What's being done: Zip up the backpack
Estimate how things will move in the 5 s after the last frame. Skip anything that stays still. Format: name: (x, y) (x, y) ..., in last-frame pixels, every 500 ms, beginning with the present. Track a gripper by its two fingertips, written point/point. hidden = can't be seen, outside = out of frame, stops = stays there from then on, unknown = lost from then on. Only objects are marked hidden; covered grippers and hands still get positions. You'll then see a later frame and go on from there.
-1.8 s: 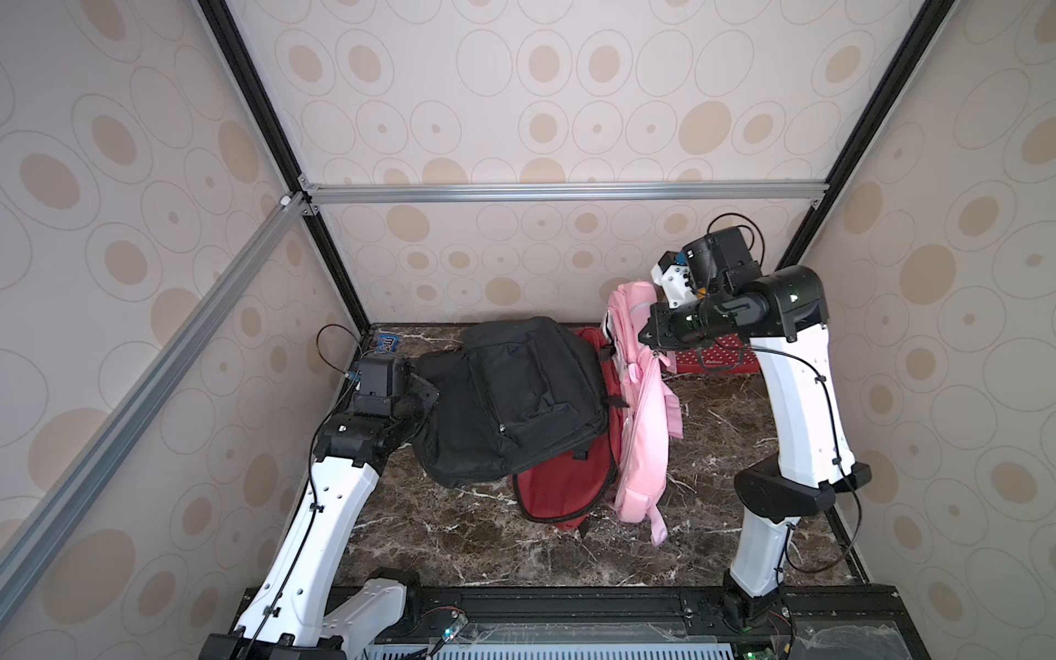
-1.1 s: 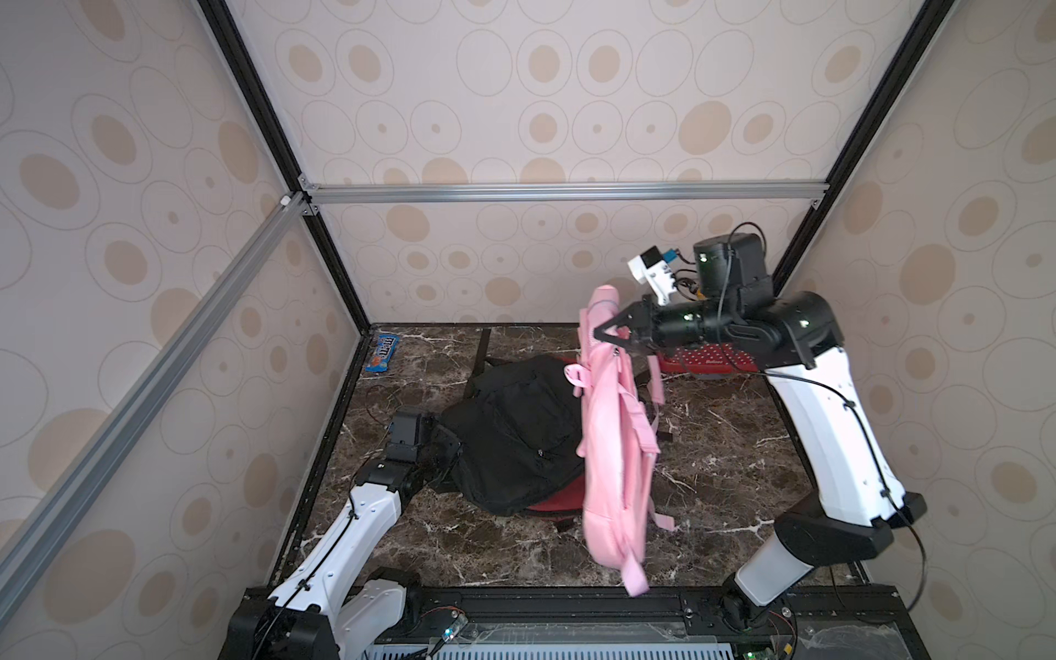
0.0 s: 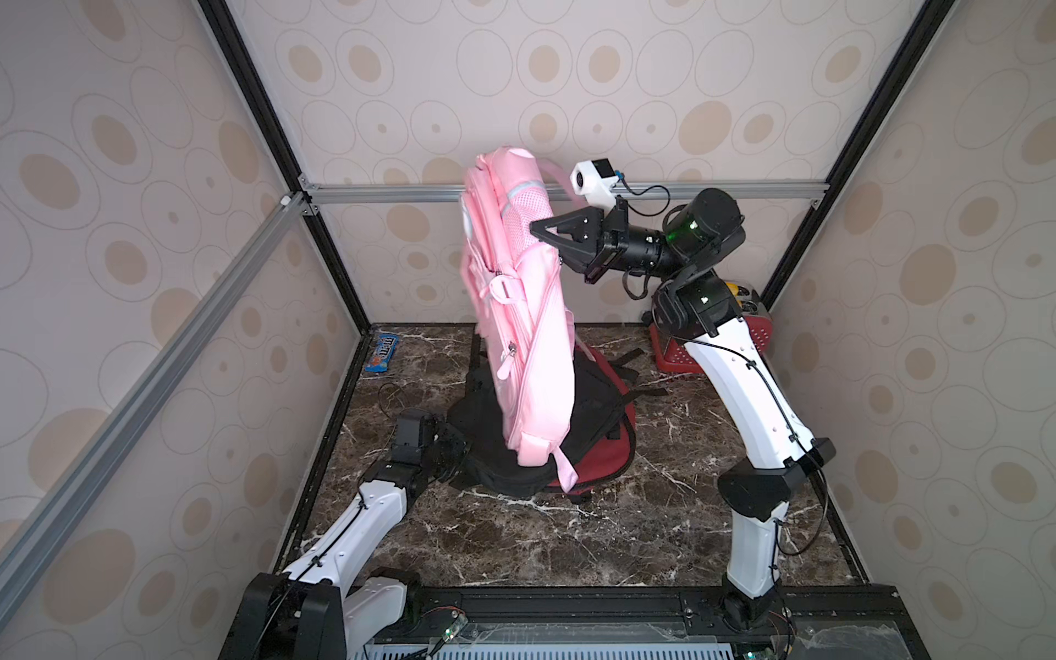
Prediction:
pink backpack: (520, 307) (563, 446) (567, 468) (569, 464) (566, 463) (565, 459) (566, 452) (567, 443) (568, 441) (568, 439) (570, 431)
left gripper: (467, 444)/(462, 454) (465, 452)/(460, 467) (467, 425)/(463, 435) (486, 421)/(483, 429) (484, 447)/(479, 453) (497, 443)/(494, 450) (505, 437)/(501, 442) (508, 424)/(504, 431) (508, 424)/(505, 430) (508, 427)/(505, 432) (512, 403)/(509, 410)
right gripper: (530, 224)/(533, 233) (635, 409)/(639, 414) (640, 430)/(643, 436) (633, 418)/(637, 423) (630, 420)/(633, 425) (626, 414)/(629, 419) (625, 405)/(629, 410) (625, 400)/(629, 405) (636, 365)/(640, 372) (648, 325)/(654, 336) (551, 369)/(559, 380)

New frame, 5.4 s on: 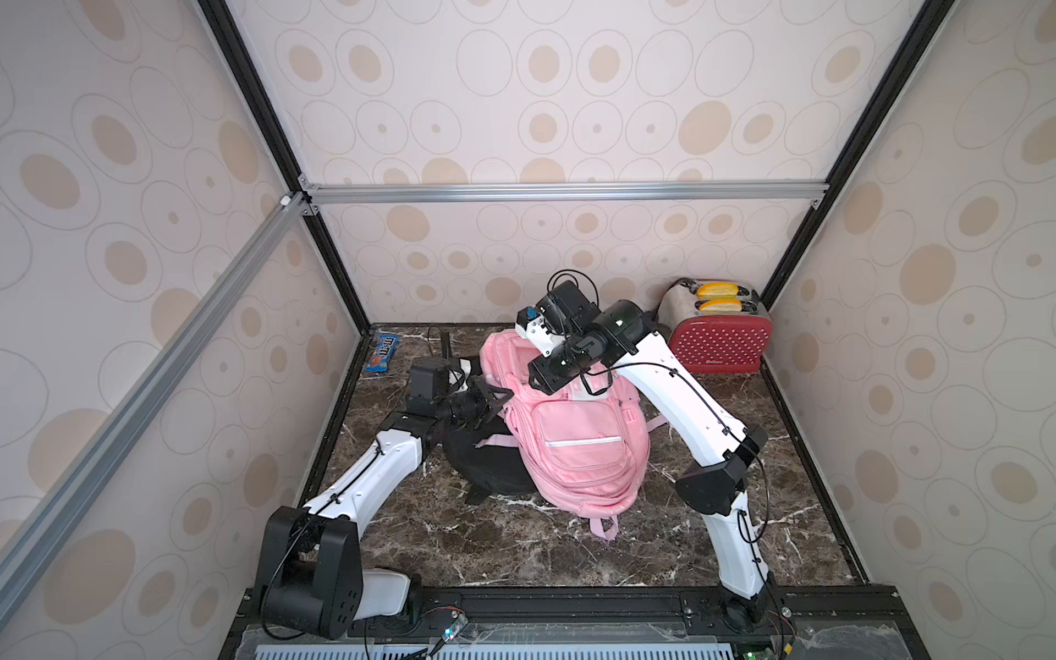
left gripper: (513, 391)/(510, 398) (516, 389)/(510, 399) (518, 390)/(512, 400) (518, 393)/(513, 401) (519, 393)/(515, 400) (521, 397)/(516, 403) (520, 398)/(515, 404) (520, 399)/(515, 406) (520, 399)/(515, 406) (514, 404)/(509, 411) (506, 412)/(501, 418)
right gripper: (530, 380)/(538, 389) (515, 381)/(523, 391) (512, 381)/(519, 390) (508, 383)/(516, 391) (515, 377)/(523, 386) (522, 378)/(527, 384) (523, 375)/(528, 382) (531, 381)/(536, 386) (551, 381)/(556, 387) (604, 366)/(610, 375) (626, 366)/(633, 375)

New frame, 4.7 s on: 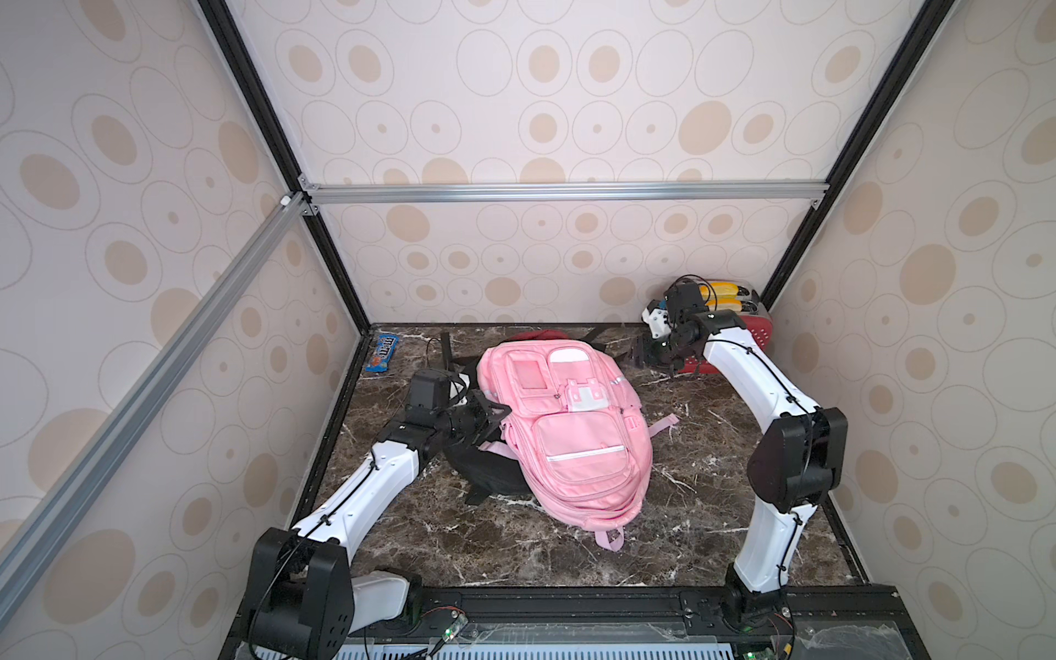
pink backpack: (566, 432) (563, 435) (565, 430) (560, 410) (531, 401) (531, 404) (533, 406) (533, 406) (533, 406) (535, 402) (539, 394)
left gripper: (510, 408)/(505, 414) (503, 414)/(498, 421) (503, 408)/(498, 415) (501, 370)/(495, 377) (487, 335)/(480, 343) (450, 355)/(442, 366) (469, 479)/(457, 492) (483, 454)/(472, 474) (487, 457)/(475, 474) (490, 453)/(481, 467) (493, 440)/(487, 453)
right gripper: (634, 356)/(640, 366) (621, 373)/(628, 381) (618, 382)/(625, 388) (626, 373)/(632, 380) (612, 389)/(619, 396) (607, 396)/(614, 403) (609, 404)/(615, 409) stops

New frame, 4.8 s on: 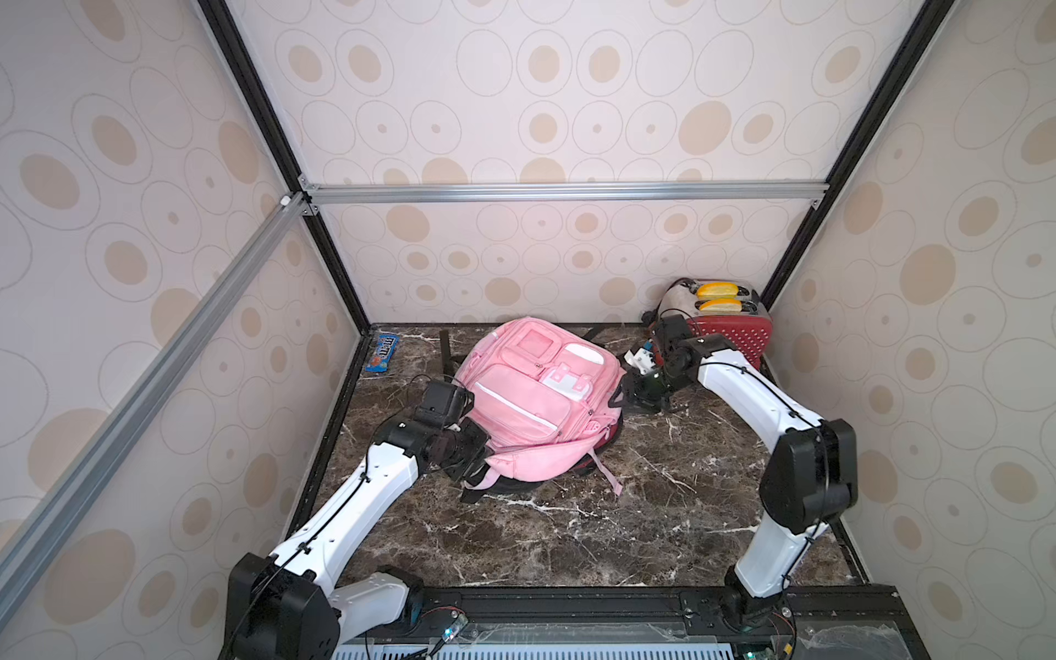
pink backpack: (536, 399) (544, 387) (551, 375) (551, 374) (549, 373) (549, 375) (551, 377) (556, 389) (555, 396) stops
left gripper: (492, 450)/(485, 464) (496, 424)/(489, 437) (500, 398)/(493, 411) (500, 397)/(493, 411) (500, 396)/(493, 409) (500, 396)/(493, 409) (500, 399)/(493, 413) (501, 415)/(492, 428) (496, 424)/(488, 435) (493, 424)/(485, 435) (491, 432)/(483, 444)
right gripper: (609, 401)/(615, 408) (618, 408)/(625, 418) (627, 414)/(634, 429) (617, 409)/(623, 422) (617, 399)/(622, 412) (615, 398)/(620, 409) (617, 401)/(622, 412) (629, 419)/(634, 428) (627, 435)/(633, 443) (618, 430)/(624, 436) (617, 447)/(624, 454)

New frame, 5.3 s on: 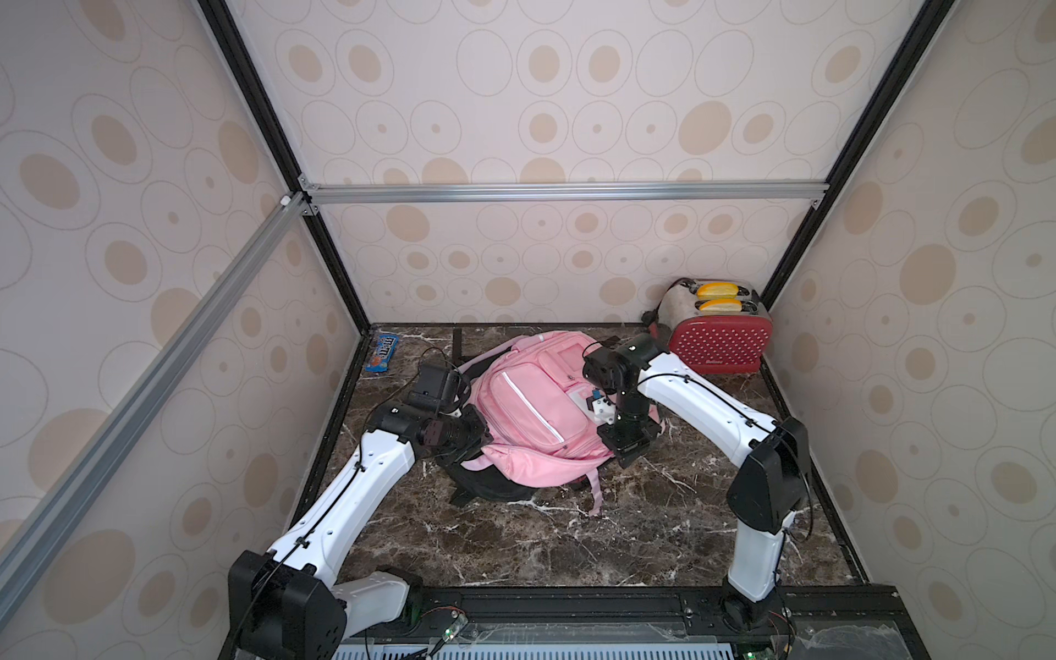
pink backpack: (553, 408) (554, 411) (557, 413) (556, 408) (549, 400) (552, 398) (557, 396) (558, 390) (555, 384) (553, 378) (554, 375)
left gripper: (490, 437)/(482, 449) (484, 437)/(476, 449) (482, 429)/(474, 441) (486, 417)/(478, 428) (487, 413)/(479, 425) (487, 409)/(479, 420) (487, 404)/(479, 415) (491, 394)/(482, 405) (492, 383)/(484, 395) (493, 373)/(485, 384) (495, 372)/(486, 383)
right gripper: (615, 457)/(624, 465) (601, 459)/(610, 466) (593, 470)/(602, 476) (601, 470)/(609, 477) (614, 452)/(622, 459) (622, 456)/(628, 465) (618, 459)/(624, 467) (608, 454)/(612, 462) (605, 446)/(609, 455) (602, 439)/(606, 447) (603, 431)/(607, 438)

